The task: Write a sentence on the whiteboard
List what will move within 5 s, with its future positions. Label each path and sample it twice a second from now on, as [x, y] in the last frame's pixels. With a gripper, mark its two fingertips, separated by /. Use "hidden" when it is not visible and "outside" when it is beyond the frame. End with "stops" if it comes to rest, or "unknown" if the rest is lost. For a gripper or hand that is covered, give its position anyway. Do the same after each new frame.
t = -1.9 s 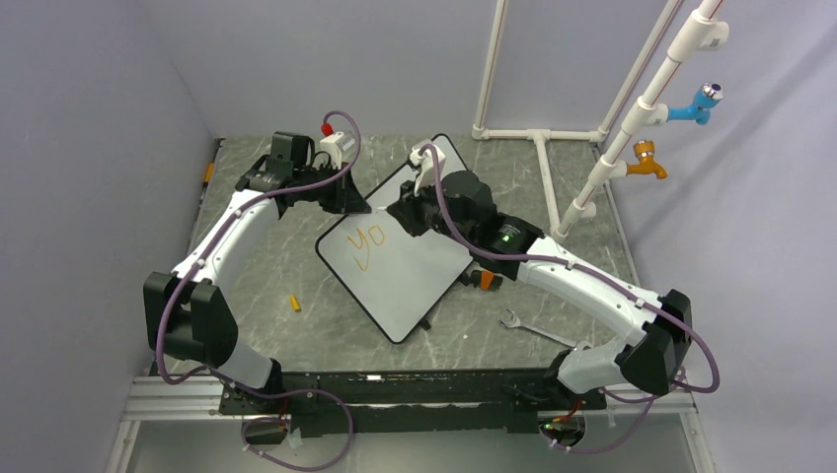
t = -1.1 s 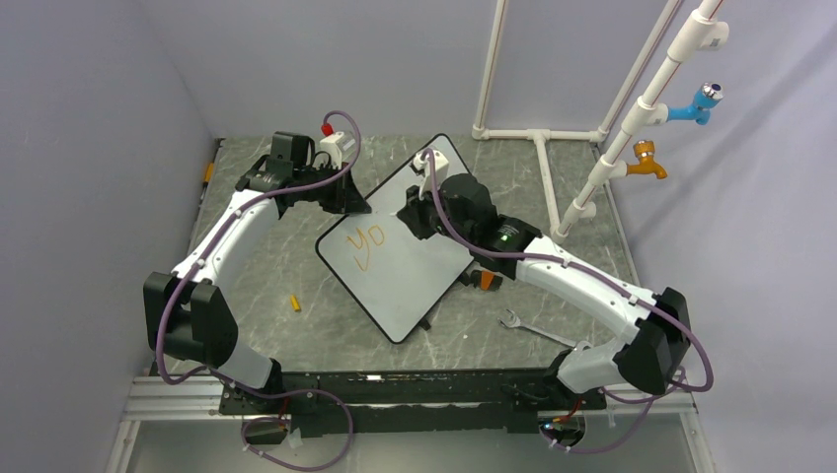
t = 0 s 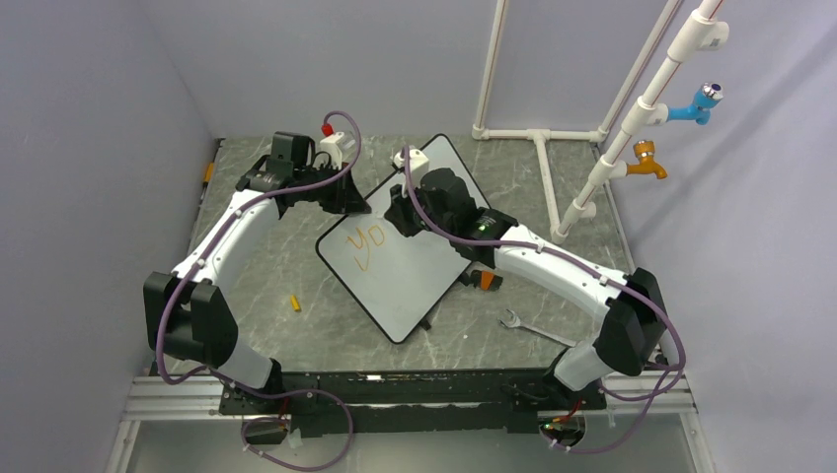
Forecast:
white marker with orange ink: [391, 216] [396, 223] [399, 229] [402, 232] [402, 228] [401, 219] [399, 210] [395, 204] [395, 204] [394, 202] [399, 209]
robot's right gripper: [387, 214]/[391, 211] [392, 223]/[396, 221] [397, 232]/[401, 230] [401, 233]/[404, 231] [401, 228]/[405, 226] [397, 216]/[401, 214] [393, 207]/[396, 204] [389, 201]/[393, 199] [389, 200]/[393, 198] [388, 198]/[392, 196] [393, 205]/[397, 203]

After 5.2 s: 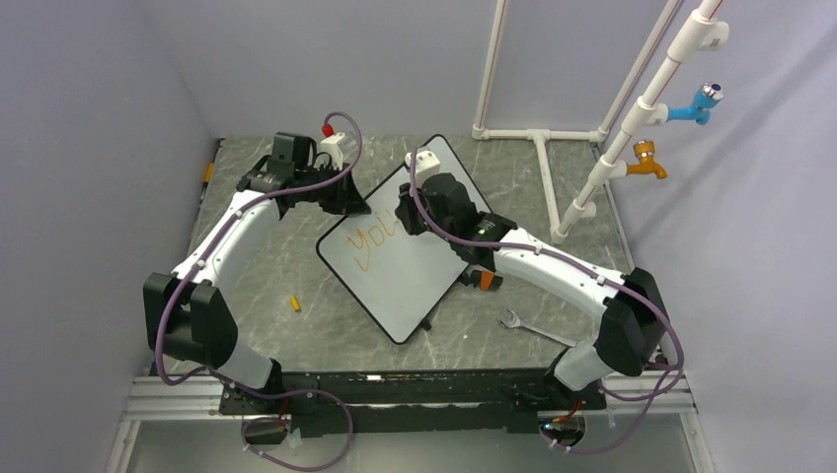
white marker with orange ink: [402, 213] [405, 218] [411, 216] [416, 201] [421, 186] [415, 183] [408, 185] [409, 189] [410, 191] [414, 188] [421, 192]
robot's right gripper: [397, 211]/[401, 209] [401, 216]/[405, 215] [408, 212]/[412, 211] [431, 186]/[436, 185] [421, 176]/[425, 175] [408, 179]/[412, 178] [403, 180]/[406, 179] [403, 181]/[406, 180] [401, 194]/[404, 193] [413, 182]/[417, 180] [417, 189]/[421, 188]

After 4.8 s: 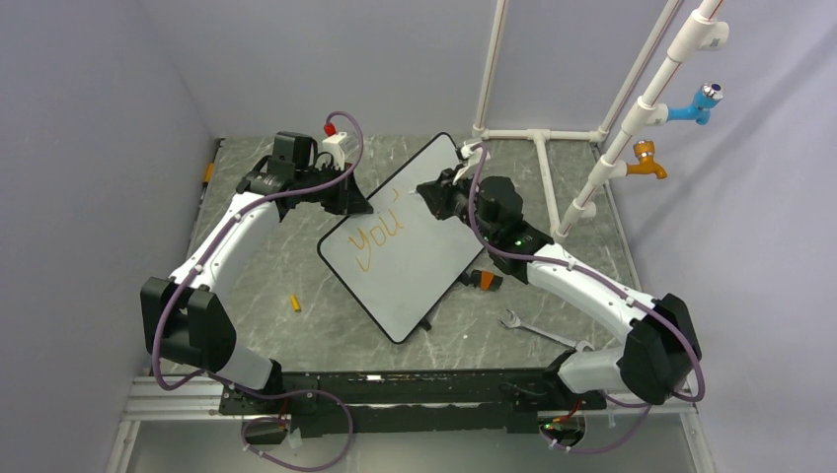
white marker with orange ink: [421, 189] [420, 196] [413, 192] [414, 194] [419, 199] [424, 204] [424, 201] [422, 191] [422, 185] [429, 181] [438, 183]
robot's right gripper: [419, 186]/[422, 184] [416, 192]/[419, 191] [410, 189]/[414, 188] [410, 190]/[413, 189] [414, 197]/[418, 196] [420, 203]/[424, 202] [421, 202]/[425, 200] [417, 188]/[421, 187] [416, 182]/[419, 181] [428, 174]/[432, 172] [437, 179]/[441, 178]

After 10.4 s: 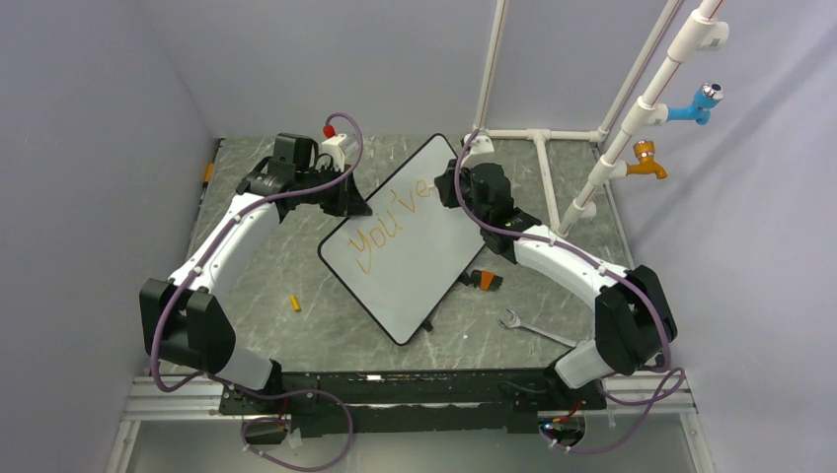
white marker with orange ink: [441, 182] [441, 189] [442, 197] [424, 225] [403, 253] [393, 261] [387, 263] [382, 267] [384, 271] [388, 270] [387, 261]
robot's right gripper: [436, 179]/[440, 179] [448, 169]/[452, 169] [446, 185]/[450, 184] [418, 223]/[421, 221] [396, 251]/[399, 248] [387, 261]/[389, 258] [381, 262]/[383, 259] [376, 267]/[378, 264] [381, 274]/[383, 271] [386, 269]/[389, 266] [381, 256]/[384, 253]

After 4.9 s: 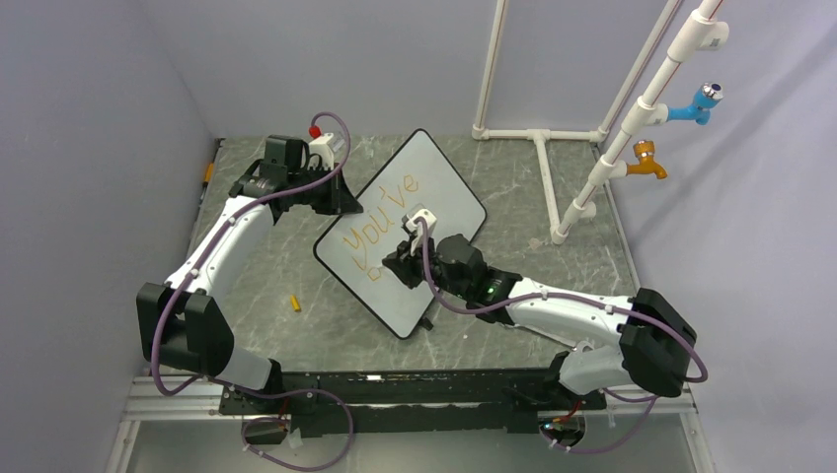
white marker with orange ink: [388, 263] [385, 257] [390, 264] [396, 272] [397, 281] [388, 284] [386, 275] [390, 261] [394, 250] stops
robot's right gripper: [384, 259]/[387, 256] [380, 255]/[383, 252] [385, 261]/[388, 258] [392, 271]/[395, 269] [392, 280]/[396, 277] [383, 284]/[386, 281] [381, 278]/[384, 275] [385, 257]/[389, 254] [390, 247]/[394, 244] stops

